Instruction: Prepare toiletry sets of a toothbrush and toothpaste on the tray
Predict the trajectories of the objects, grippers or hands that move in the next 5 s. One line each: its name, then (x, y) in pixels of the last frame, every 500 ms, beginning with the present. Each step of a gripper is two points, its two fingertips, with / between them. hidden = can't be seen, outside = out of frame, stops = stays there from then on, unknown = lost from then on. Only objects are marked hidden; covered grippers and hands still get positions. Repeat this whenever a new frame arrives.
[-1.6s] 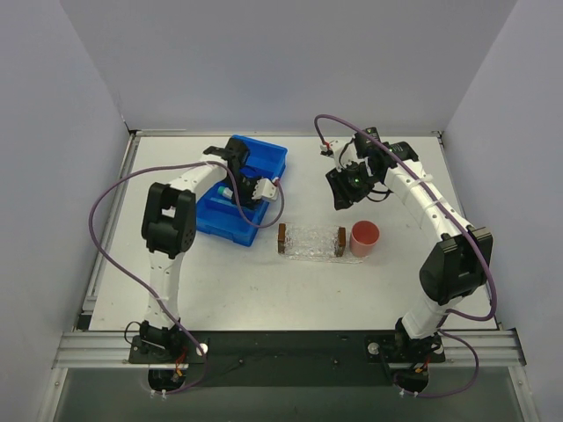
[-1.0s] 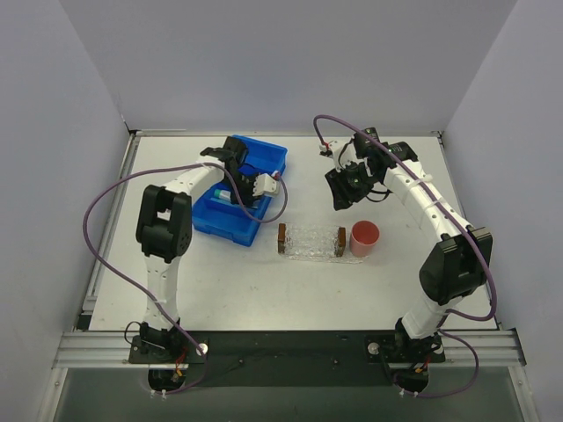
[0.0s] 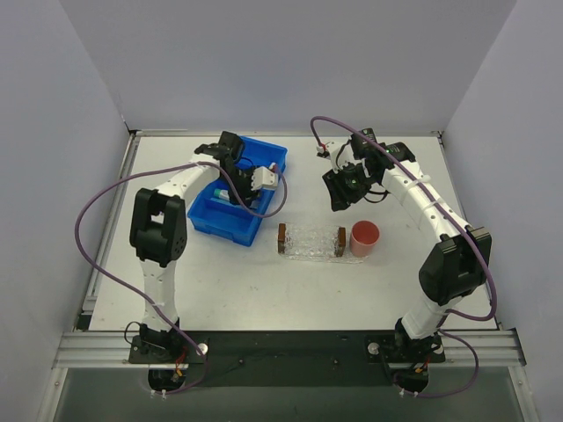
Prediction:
white toothpaste tube with green cap: (236, 199) (236, 198) (236, 198) (236, 198) (236, 198) (232, 196) (228, 194) (231, 188) (236, 185) (242, 185) (241, 183)
robot's left gripper: (251, 192)/(250, 207) (254, 194)/(253, 211) (255, 197)/(253, 213) (256, 204)/(255, 211) (256, 204)/(255, 210) (252, 200)/(251, 204) (246, 189)/(246, 192) (247, 181)/(247, 183) (244, 172)/(245, 174) (250, 171)/(250, 172) (248, 169)/(248, 170)
robot's right gripper: (333, 210)/(339, 205) (333, 210)/(339, 205) (333, 210)/(339, 205) (333, 210)/(339, 205) (333, 210)/(339, 205) (333, 210)/(339, 205) (332, 210)/(338, 206) (332, 210)/(338, 205) (314, 178)/(319, 175) (278, 168)/(286, 160) (262, 168)/(271, 155)

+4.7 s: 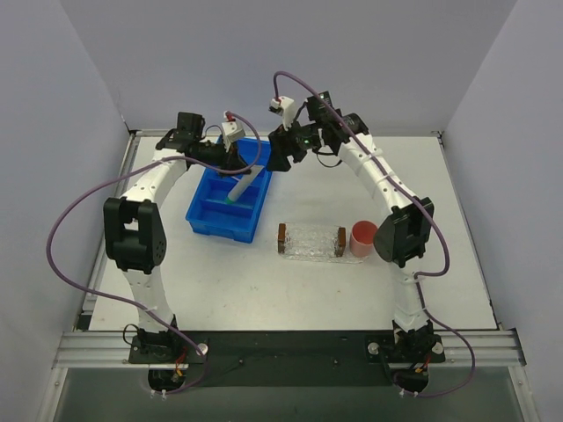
white toothpaste tube with green cap: (244, 184) (239, 183) (237, 191) (237, 189) (238, 189) (238, 189) (241, 188) (247, 183) (268, 180) (293, 180) (304, 195)
robot's left gripper: (251, 170)/(251, 171) (244, 169)/(245, 170) (245, 176)/(245, 177) (245, 173)/(245, 174) (246, 173)/(246, 174) (245, 172)/(245, 173) (240, 168)/(241, 172) (227, 162)/(231, 173) (209, 154)/(218, 162) (218, 156)/(228, 163) (219, 156)/(231, 164)
robot's right gripper: (267, 168)/(276, 157) (257, 176)/(266, 161) (248, 180)/(254, 164) (247, 184)/(252, 171) (244, 182)/(248, 171) (244, 180)/(244, 180) (245, 180)/(245, 180) (250, 177)/(250, 177) (269, 175)/(270, 175) (297, 175)/(297, 175) (305, 192)/(305, 192)

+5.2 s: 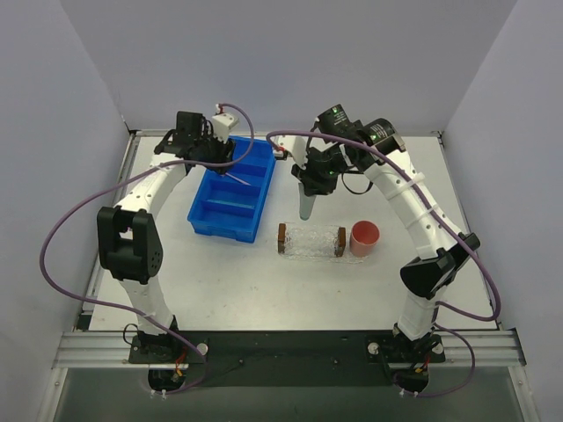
white toothpaste tube with green cap: (307, 200) (302, 207) (296, 211) (296, 211) (296, 215) (296, 219) (296, 221) stops
robot's left gripper: (220, 158)/(233, 166) (216, 163)/(229, 172) (216, 173)/(228, 181) stops
robot's right gripper: (305, 193)/(305, 193) (300, 199)/(300, 199) (293, 203)/(294, 203) (292, 204)/(293, 204) (294, 213)/(294, 213) (293, 212)/(293, 212) (293, 214)/(293, 214) stops

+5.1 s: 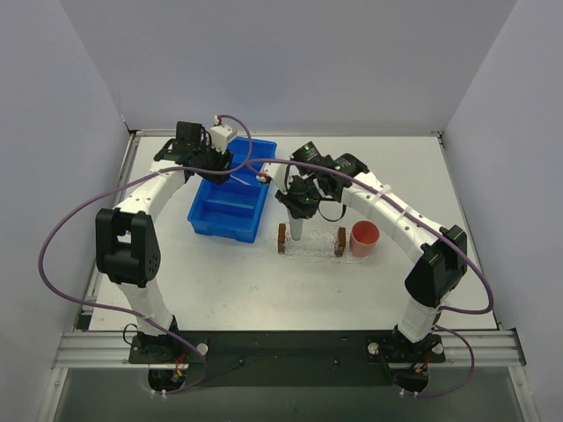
robot's left gripper: (217, 170)/(230, 178) (217, 170)/(230, 178) (217, 170)/(230, 178) (217, 171)/(230, 179) (217, 173)/(230, 180) (218, 173)/(230, 181) (218, 174)/(230, 181) (218, 175)/(230, 183) (218, 175)/(231, 183) (219, 178)/(230, 188) (220, 183)/(227, 196)
robot's right gripper: (294, 216)/(294, 216) (294, 219)/(294, 219) (294, 221)/(294, 221) (293, 222)/(293, 222) (293, 222)/(293, 222) (294, 223)/(294, 223) (293, 224)/(294, 223) (293, 223)/(294, 220) (290, 218)/(294, 208) (285, 196)/(291, 185) (294, 182)/(302, 173)

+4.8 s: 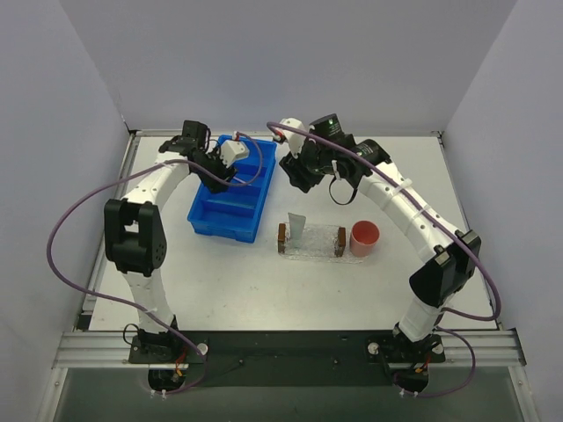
blue toothpaste tube: (230, 205) (230, 205) (230, 204) (231, 203) (232, 201) (232, 201) (232, 198) (231, 182) (231, 159) (243, 150) (256, 147)
robot's left gripper: (220, 179)/(227, 191) (224, 191)/(227, 203) (228, 193)/(226, 205) (232, 184)/(227, 197) (231, 191)/(225, 204) (229, 198)/(225, 207) (227, 202)/(225, 208) (220, 185)/(220, 191) (221, 166)/(223, 172) (237, 155)/(240, 160) (243, 154)/(246, 160)
robot's right gripper: (292, 182)/(300, 172) (295, 182)/(302, 173) (295, 181)/(302, 173) (294, 185)/(301, 177) (293, 185)/(300, 177) (292, 188)/(299, 179) (292, 188)/(299, 180) (293, 187)/(300, 179) (293, 171)/(302, 162) (284, 161)/(296, 153) (280, 154)/(292, 151)

